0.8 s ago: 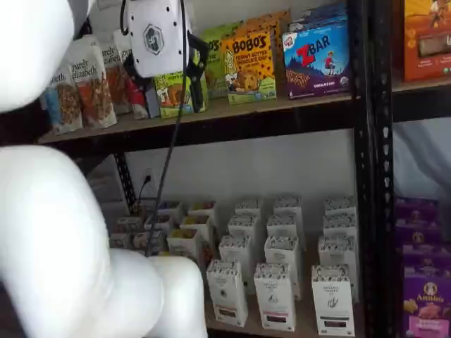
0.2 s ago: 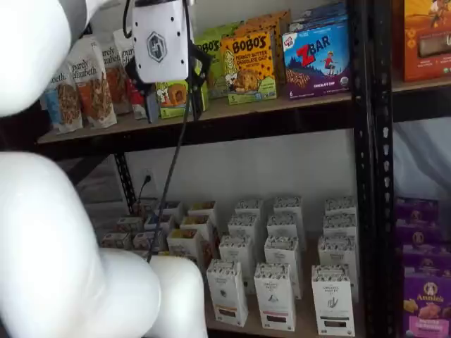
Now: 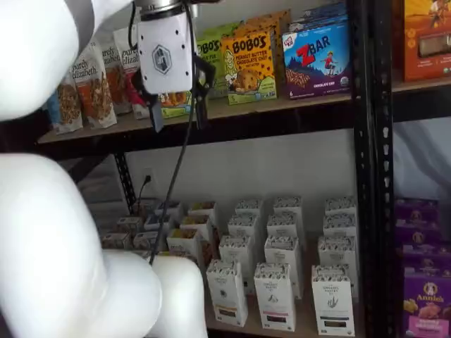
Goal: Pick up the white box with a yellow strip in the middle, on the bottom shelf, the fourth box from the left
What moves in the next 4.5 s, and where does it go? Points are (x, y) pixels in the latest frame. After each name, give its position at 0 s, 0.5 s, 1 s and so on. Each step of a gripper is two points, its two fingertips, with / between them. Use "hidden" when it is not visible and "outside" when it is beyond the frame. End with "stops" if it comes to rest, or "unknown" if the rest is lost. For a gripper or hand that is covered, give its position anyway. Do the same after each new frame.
gripper: (159, 121)/(200, 119) (171, 144)/(209, 140) (172, 163)/(208, 162) (170, 176)/(204, 175) (179, 193)/(210, 190) (188, 206)/(217, 206) (191, 227)/(219, 227) (194, 237)/(221, 237) (193, 247)/(219, 246) (196, 247)/(221, 246)

